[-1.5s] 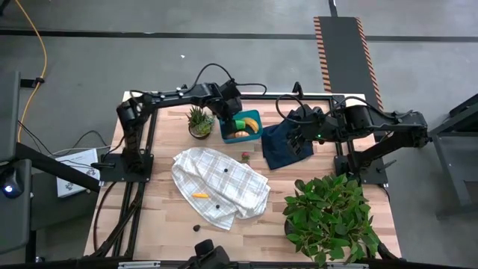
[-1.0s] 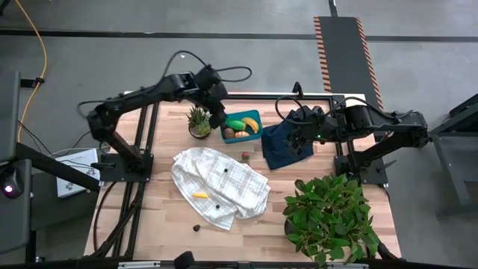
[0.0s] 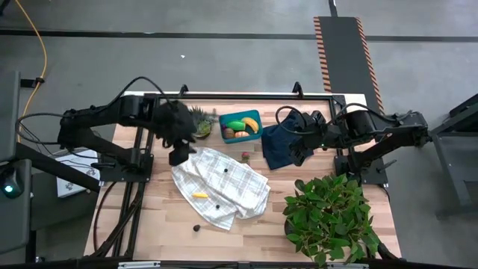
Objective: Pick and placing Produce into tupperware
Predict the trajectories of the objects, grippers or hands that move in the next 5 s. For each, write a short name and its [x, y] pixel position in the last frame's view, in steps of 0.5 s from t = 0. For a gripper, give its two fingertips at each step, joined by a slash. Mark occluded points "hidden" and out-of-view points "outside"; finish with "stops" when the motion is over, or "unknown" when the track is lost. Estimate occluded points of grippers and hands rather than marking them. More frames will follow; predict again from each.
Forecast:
robot's left gripper: [195, 144]/[195, 153] [188, 170]/[189, 179] [190, 181]/[191, 190] [194, 184]/[195, 193] [197, 188]/[197, 196] [199, 194]/[199, 203] [198, 189]/[199, 198] stops

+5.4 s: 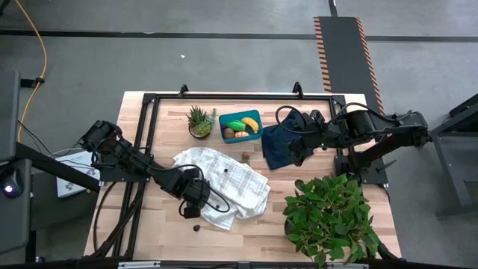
yellow baby corn: hidden hidden hidden [211, 199] [223, 186] [232, 171] [233, 157] [229, 136] [226, 115] [233, 120] [239, 126]
robot's left gripper: [200, 193]/[200, 200] [200, 196]/[200, 199] [201, 199]/[201, 200] [208, 201]/[208, 202] [225, 187]/[226, 189] [231, 171]/[231, 173] [232, 159]/[233, 161] [229, 136]/[230, 138] [225, 111]/[226, 113] [233, 113]/[234, 115] [236, 123]/[236, 124]

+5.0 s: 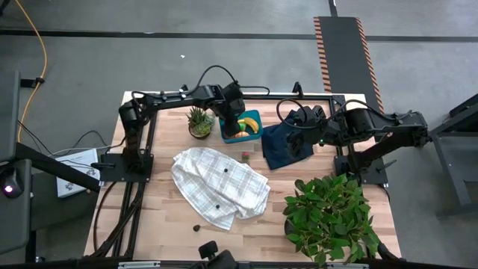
robot's left gripper: [236, 123]/[236, 124] [236, 126]/[236, 127] [236, 125]/[237, 129] [230, 126]/[231, 130] [225, 125]/[226, 127] [212, 128]/[212, 130] [188, 157]/[189, 159] [185, 182]/[186, 184] [185, 206]/[186, 208] [186, 218]/[188, 226] [188, 220]/[191, 229]
robot's right gripper: [281, 133]/[288, 124] [281, 133]/[288, 125] [281, 133]/[288, 125] [281, 133]/[288, 125] [284, 136]/[291, 126] [287, 142]/[294, 133] stops

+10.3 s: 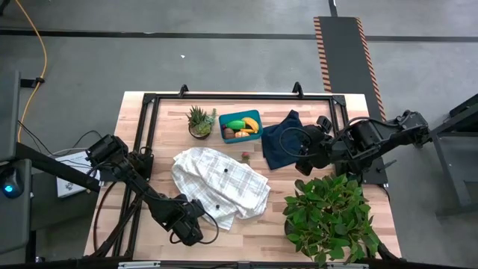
robot's left gripper: [194, 217]/[197, 226] [194, 219]/[196, 224] [195, 220]/[197, 224] [197, 222]/[199, 227] [207, 226]/[209, 230] [229, 213]/[230, 217] [242, 197]/[243, 202] [242, 180]/[243, 185] [239, 157]/[240, 162] [237, 137]/[238, 142] [235, 125]/[236, 130]
robot's right gripper: [291, 149]/[296, 138] [291, 149]/[296, 138] [291, 149]/[296, 138] [291, 149]/[296, 138] [291, 149]/[296, 138] [291, 149]/[296, 138] [291, 149]/[296, 138] [291, 149]/[296, 138] [290, 146]/[295, 135] [291, 127]/[297, 117] [300, 104]/[307, 95]

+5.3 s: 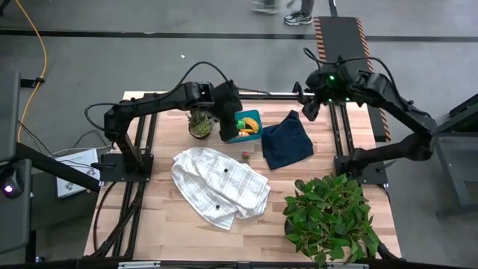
robot's left gripper: [233, 119]/[234, 123] [232, 111]/[233, 115] [231, 115]/[231, 119] [228, 120]/[228, 123] [228, 126]/[228, 129] [228, 127]/[229, 131] [230, 124]/[232, 131] [224, 116]/[226, 122] [202, 113]/[206, 119] [195, 118]/[199, 124] [198, 124]/[200, 130]
robot's right gripper: [298, 101]/[303, 92] [281, 109]/[285, 101] [268, 117]/[271, 108] [267, 114]/[271, 105] [266, 114]/[270, 106] [266, 114]/[270, 106] [266, 114]/[270, 106] [272, 125]/[275, 117] [275, 145]/[276, 137] [268, 137]/[271, 130] [265, 127]/[269, 121]

